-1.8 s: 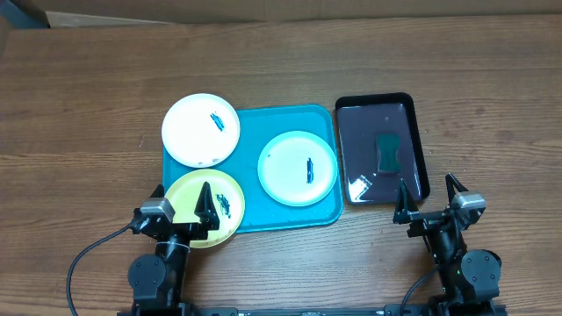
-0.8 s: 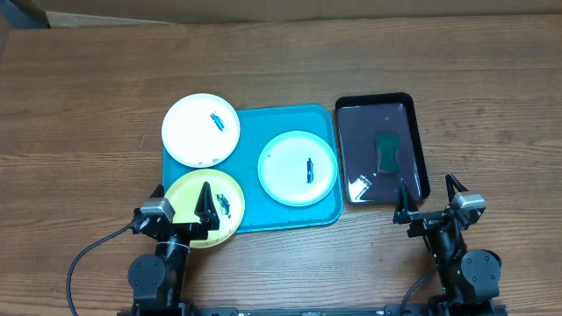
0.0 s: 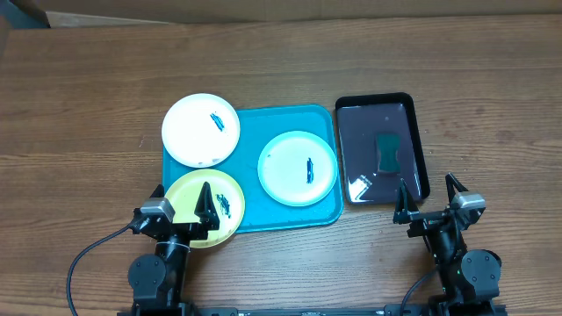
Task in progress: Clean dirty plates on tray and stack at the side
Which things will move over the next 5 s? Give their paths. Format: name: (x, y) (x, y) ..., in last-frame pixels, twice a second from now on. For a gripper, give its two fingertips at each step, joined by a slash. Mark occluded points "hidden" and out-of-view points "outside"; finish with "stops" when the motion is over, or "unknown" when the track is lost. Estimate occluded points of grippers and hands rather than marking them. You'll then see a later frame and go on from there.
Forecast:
robot's left gripper: (163, 187)/(205, 184) (163, 187)/(205, 184) (163, 187)/(205, 184) (157, 188)/(199, 182) (159, 189)/(201, 184) (143, 189)/(190, 182) (159, 165)/(205, 157) (194, 161)/(231, 153) (192, 162)/(230, 154) (192, 166)/(230, 157) (189, 166)/(228, 156)

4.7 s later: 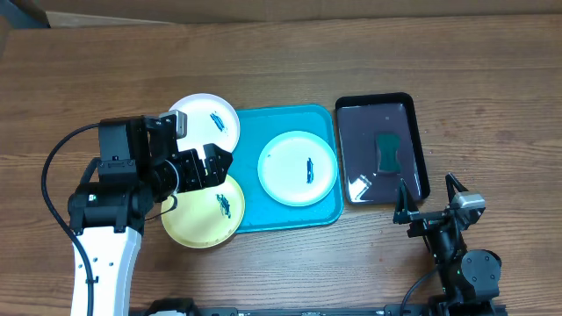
robot's left gripper: (190, 166)/(229, 157) (188, 165)/(227, 155) (184, 164)/(224, 154) (183, 163)/(223, 153) (197, 163)/(208, 160) (201, 172)/(206, 171) (200, 183)/(209, 180) (200, 181)/(209, 178) (199, 172)/(205, 171) (194, 171)/(198, 169) (192, 164)/(212, 157)

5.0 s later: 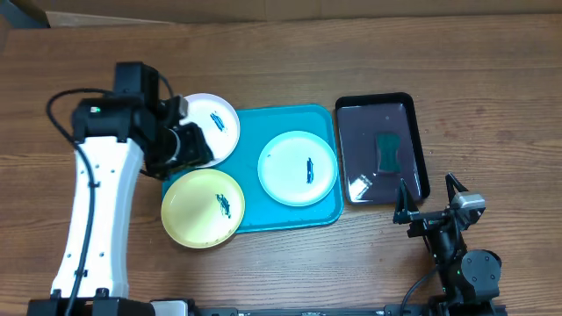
robot's left gripper: (192, 164)/(212, 157) (234, 169)/(249, 166) (243, 166)/(259, 164) (248, 173)/(261, 170) (251, 175)/(263, 173) (255, 179)/(262, 177) stops
robot's right gripper: (402, 181)/(447, 176) (395, 184)/(438, 175) (402, 177)/(445, 176) (396, 133)/(431, 138) (383, 138)/(417, 142) (386, 131)/(421, 133) (386, 135)/(415, 137) (386, 139)/(413, 140) (383, 155)/(407, 155) (378, 166)/(405, 166) (376, 160)/(402, 160)

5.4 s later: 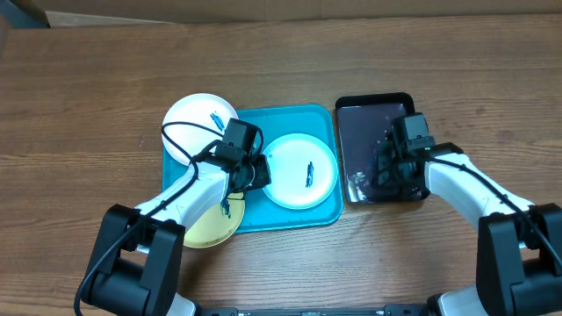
light blue plate: (299, 171) (299, 171) (299, 171) (299, 171) (299, 171) (299, 171) (299, 171) (299, 167) (292, 163) stops
green sponge: (387, 158) (387, 159) (387, 161) (386, 162) (387, 161) (388, 153) (389, 145) (389, 145) (388, 147) (382, 138) (374, 118)
robot's right gripper: (383, 176)/(394, 176) (374, 169)/(399, 169) (379, 162)/(399, 162) (380, 164)/(401, 165) (382, 166)/(400, 167) (389, 167)/(391, 167) (392, 146)/(393, 146) (392, 147)/(392, 147) (390, 152)/(390, 152) (379, 152)/(379, 152) (373, 121)/(374, 121)

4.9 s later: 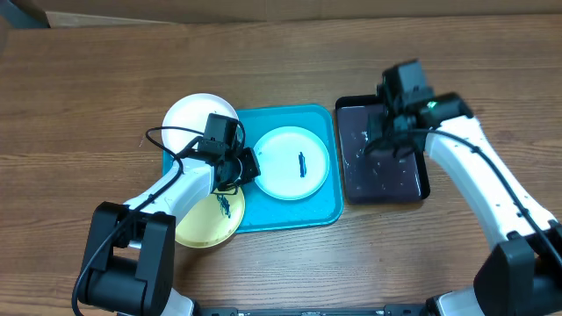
green sponge: (378, 131) (328, 132) (314, 150) (313, 159) (313, 162) (311, 165) (301, 166) (293, 157) (301, 131) (332, 142) (363, 153)
robot's right gripper: (380, 133)/(380, 133) (328, 131)/(328, 131) (322, 152)/(322, 152) (321, 157)/(321, 157) (319, 162)/(319, 162) (313, 167)/(313, 167) (308, 168)/(308, 168) (279, 170)/(279, 170) (306, 134)/(306, 134) (385, 149)/(386, 149) (378, 159)/(401, 159)

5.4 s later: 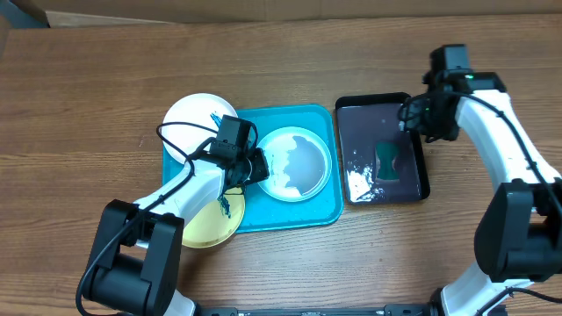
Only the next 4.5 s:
light blue plate: (293, 164) (296, 164) (299, 146) (301, 116) (336, 101) (359, 97) (367, 90) (384, 86) (391, 79) (388, 79)
robot's left gripper: (254, 172)/(265, 168) (260, 169)/(260, 169) (259, 151)/(259, 151) (260, 118)/(260, 118) (294, 99)/(294, 99) (314, 93)/(314, 93) (322, 80)/(323, 80) (347, 71)/(347, 71) (368, 62)/(368, 62) (365, 63)/(365, 63)
robot's right gripper: (406, 126)/(434, 132) (428, 123)/(469, 138) stops

